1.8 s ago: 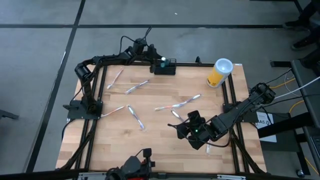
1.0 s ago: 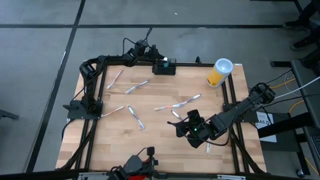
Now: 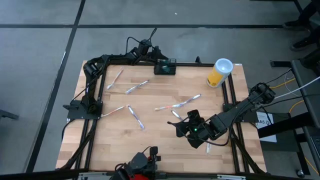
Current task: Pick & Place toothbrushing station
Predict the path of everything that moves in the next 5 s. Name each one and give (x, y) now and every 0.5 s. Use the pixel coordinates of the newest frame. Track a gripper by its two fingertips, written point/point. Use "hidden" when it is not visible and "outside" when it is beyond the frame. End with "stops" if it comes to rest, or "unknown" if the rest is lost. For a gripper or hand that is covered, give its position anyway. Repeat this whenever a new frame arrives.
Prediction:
wrapped purple toothbrush: (137, 87) (137, 87) (137, 87) (137, 87) (137, 87) (137, 87) (137, 87) (141, 81) (148, 68) (158, 54) (157, 63)
robot's left gripper: (168, 60)/(169, 64) (169, 56)/(169, 61) (144, 69)/(145, 73) (128, 88)/(130, 91) (124, 90)/(127, 93) (123, 90)/(127, 94) (125, 93)/(128, 97) (129, 95)/(129, 95) (142, 82)/(142, 82) (153, 64)/(153, 64) (155, 70)/(155, 70)
robot's right gripper: (176, 125)/(183, 123) (176, 125)/(183, 123) (174, 123)/(180, 119) (170, 120)/(176, 116) (169, 120)/(175, 117) (167, 119)/(173, 116) (167, 118)/(172, 115) (166, 117)/(171, 114) (165, 115)/(170, 112) (165, 111)/(170, 108) (165, 110)/(171, 108)

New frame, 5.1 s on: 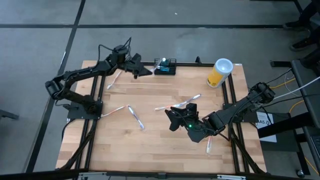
robot's left gripper: (152, 73)/(152, 73) (151, 71)/(151, 71) (154, 74)/(154, 74) (155, 69)/(155, 69) (155, 62)/(155, 62) (161, 54)/(161, 53) (158, 53)/(158, 49) (148, 50)/(146, 49) (130, 36)/(125, 43) (124, 48)/(128, 52) (113, 66)/(118, 67)
robot's right gripper: (165, 110)/(171, 107) (165, 111)/(170, 108) (166, 110)/(171, 107) (166, 109)/(171, 107) (165, 106)/(170, 104) (165, 106)/(170, 104) (165, 106)/(170, 104) (165, 107)/(170, 105) (169, 105)/(174, 101) (177, 103)/(181, 97) (181, 102)/(185, 96)

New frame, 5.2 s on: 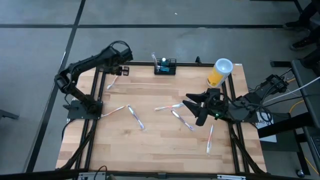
robot's left gripper: (111, 74)/(115, 74) (118, 82)/(121, 79) (112, 80)/(114, 76) (115, 83)/(116, 78) (116, 84)/(117, 80) (118, 83)/(118, 79) (122, 80)/(122, 80) (119, 72)/(119, 70) (128, 60)/(130, 57) (135, 52)/(139, 54) (119, 61)/(124, 63)
robot's right gripper: (183, 101)/(186, 95) (185, 99)/(188, 93) (185, 98)/(188, 92) (185, 98)/(188, 93) (186, 97)/(188, 93) (186, 96)/(188, 92) (187, 95)/(189, 90) (187, 94)/(190, 89) (189, 90)/(190, 85) stops

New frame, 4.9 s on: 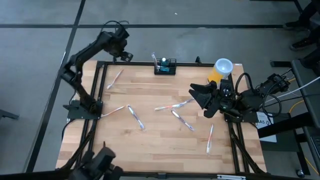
wrapped red toothbrush: (115, 79) (115, 79) (115, 80) (114, 83) (130, 80) (146, 85) (150, 90) (153, 96) (153, 96) (153, 96) hidden
robot's left gripper: (119, 57)/(124, 59) (117, 70)/(122, 73) (117, 74)/(122, 76) (117, 79)/(118, 79) (131, 73)/(131, 73) (143, 77)/(144, 76) (154, 88)/(157, 88) (145, 99)/(143, 103) (154, 95)/(151, 99) (155, 98)/(152, 101) (155, 100)/(154, 102)
robot's right gripper: (189, 90)/(190, 85) (190, 91)/(191, 86) (191, 92)/(193, 86) (191, 93)/(193, 87) (191, 96)/(192, 89) (191, 95)/(193, 88) (194, 98)/(196, 92) (196, 98)/(198, 92) (195, 98)/(198, 92) (195, 99)/(198, 93) (198, 100)/(200, 94)

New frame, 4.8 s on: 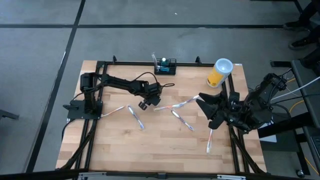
wrapped red toothbrush: hidden hidden (169, 61) (155, 49) (161, 54) (174, 52) (176, 53) (176, 55) (175, 57) (174, 61) (174, 58)
robot's left gripper: (156, 98)/(154, 102) (153, 102)/(153, 103) (168, 80)/(168, 80) (153, 37)/(153, 37) (157, 49)/(157, 49) (178, 47)/(178, 47) (178, 46)/(178, 46) (178, 48)/(178, 48) (179, 50)/(180, 51) (176, 55)/(179, 55) (178, 52)/(181, 52)
robot's right gripper: (196, 100)/(199, 94) (198, 100)/(201, 94) (198, 98)/(202, 93) (199, 98)/(203, 92) (202, 94)/(206, 88) (202, 97)/(205, 90) (204, 96)/(207, 90) stops

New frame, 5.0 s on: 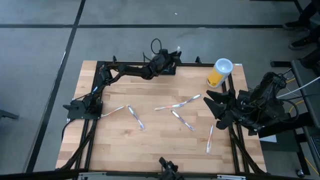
robot's left gripper: (178, 52)/(181, 52) (180, 53)/(184, 55) (173, 54)/(178, 57) (172, 54)/(176, 58) (172, 56)/(176, 61) (167, 93)/(168, 99) (159, 106)/(161, 110) (152, 106)/(154, 110) (154, 107)/(155, 110) (154, 109)/(154, 110) (153, 114)/(153, 114)
robot's right gripper: (204, 98)/(207, 91) (204, 100)/(206, 92) (204, 100)/(206, 93) (204, 100)/(206, 93) (204, 101)/(206, 93) (204, 101)/(206, 93) (204, 103)/(206, 94) stops

